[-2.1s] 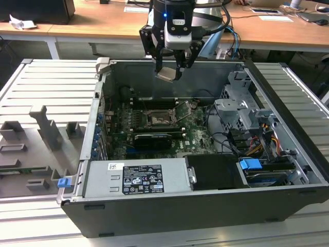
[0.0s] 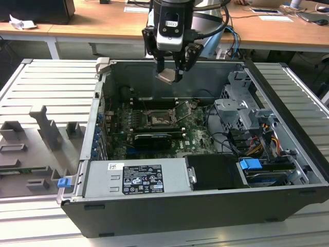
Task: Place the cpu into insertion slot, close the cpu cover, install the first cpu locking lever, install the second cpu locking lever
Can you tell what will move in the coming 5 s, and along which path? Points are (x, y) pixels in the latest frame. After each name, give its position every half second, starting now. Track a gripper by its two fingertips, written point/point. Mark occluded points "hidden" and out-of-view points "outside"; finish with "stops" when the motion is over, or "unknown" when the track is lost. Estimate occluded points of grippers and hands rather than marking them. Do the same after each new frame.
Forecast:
silver cpu: (167, 76) (167, 76) (167, 77) (168, 78) (167, 80) (167, 83) (167, 85) (166, 88) (166, 91) (165, 93) (164, 96)
gripper: (177, 82)/(162, 75) (177, 83)/(162, 75) (177, 84)/(162, 76) (177, 84)/(163, 76) (176, 85)/(162, 77) (176, 88)/(162, 80) (175, 93)/(163, 84) (174, 96)/(164, 87) (174, 98)/(163, 88) (173, 99)/(163, 89) (172, 103)/(164, 92)

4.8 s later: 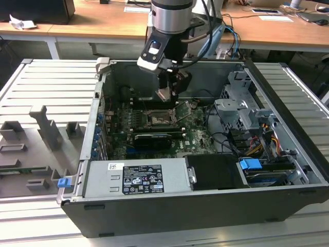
silver cpu: (165, 94) (164, 98) (162, 101) (162, 103) (162, 105) (162, 107) (162, 109) (162, 110) stops
gripper: (173, 101)/(164, 91) (172, 105)/(164, 94) (169, 108)/(162, 97) (168, 111)/(162, 100) (168, 113)/(163, 102) (167, 115)/(163, 104) (166, 118)/(163, 106) (166, 118)/(163, 107) (165, 118)/(163, 107) stops

